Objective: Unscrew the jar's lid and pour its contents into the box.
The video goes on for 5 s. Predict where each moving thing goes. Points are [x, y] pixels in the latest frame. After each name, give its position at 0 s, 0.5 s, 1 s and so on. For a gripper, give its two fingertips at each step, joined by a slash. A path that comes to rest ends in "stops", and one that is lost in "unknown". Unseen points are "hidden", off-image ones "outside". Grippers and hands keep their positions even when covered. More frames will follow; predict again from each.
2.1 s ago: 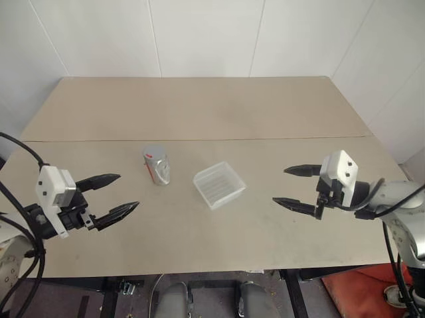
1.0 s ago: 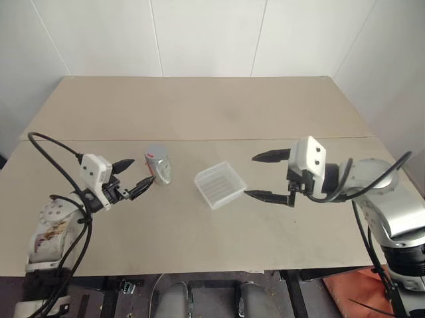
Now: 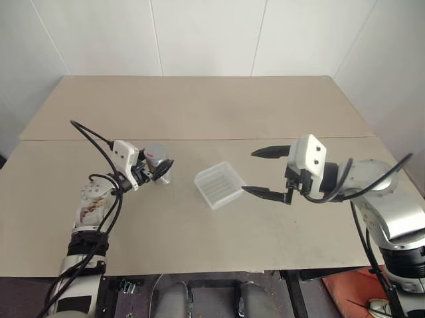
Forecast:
silver can-shaped jar: [157, 166] [158, 163] [169, 157] [180, 155] [181, 157] [182, 164] [174, 160] [175, 156] [174, 157] [176, 156] [179, 156]
grey lid with red mark: [154, 152] [154, 148] [165, 139] [177, 137] [178, 138] [179, 144] [170, 140] [172, 137] [171, 138] [173, 137] [175, 136]
left gripper: [155, 148]/[174, 160] [163, 148]/[175, 160] [185, 144]/[189, 162] [198, 144]/[200, 162] [199, 146]/[201, 165] [200, 155]/[202, 175] [193, 149]/[193, 168] [193, 145]/[194, 163] [192, 145]/[194, 163] [195, 145]/[196, 163] [198, 145]/[198, 163]
right gripper: [250, 154]/[241, 187] [237, 144]/[226, 179] [193, 121]/[181, 155] [175, 124]/[163, 152] [169, 129]/[164, 153] [168, 132]/[176, 163] [181, 120]/[182, 155] [167, 117]/[152, 148] [168, 117]/[151, 146] [172, 117]/[157, 149] [175, 117]/[160, 151]

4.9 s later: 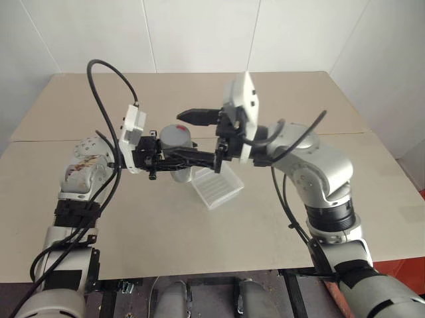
silver can-shaped jar: [178, 156] [181, 156] [170, 156] [174, 157] [177, 158] [176, 158] [175, 157] [174, 159] [178, 149] [190, 132] [210, 148]
grey lid with red mark: [175, 136] [177, 136] [167, 136] [170, 138] [174, 139] [173, 139] [172, 138] [226, 135] [258, 163] [264, 181] [265, 185]
left gripper: [197, 144]/[197, 163] [199, 145]/[200, 163] [189, 145]/[191, 162] [193, 146]/[193, 164] [196, 147]/[197, 165] [195, 147]/[196, 165] [194, 147]/[195, 164] [191, 148]/[193, 165] [192, 140]/[197, 149] [200, 125]/[207, 121] [222, 149]/[228, 152]
right gripper: [176, 117]/[162, 152] [169, 117]/[153, 147] [211, 111]/[196, 137] [195, 114]/[180, 143] [171, 115]/[156, 148] [172, 119]/[159, 151] [168, 125]/[159, 150] [226, 125]/[213, 141] [259, 152]/[245, 167] [262, 164]/[248, 185] [258, 164]/[246, 189]

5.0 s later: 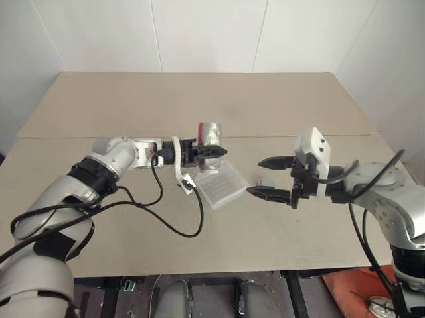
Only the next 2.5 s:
silver can-shaped jar: [210, 148] [218, 137] [163, 113] [158, 159] [156, 166] [157, 166]
left gripper: [222, 149]/[228, 152] [232, 138]/[237, 140] [158, 106]/[176, 113] [152, 149]/[172, 156] [134, 167]/[162, 181] [106, 183]/[124, 213]
right gripper: [258, 164]/[246, 189] [254, 166]/[243, 191] [254, 160]/[242, 187] [249, 159]/[237, 185] [255, 161]/[244, 188] [284, 170]/[273, 196]

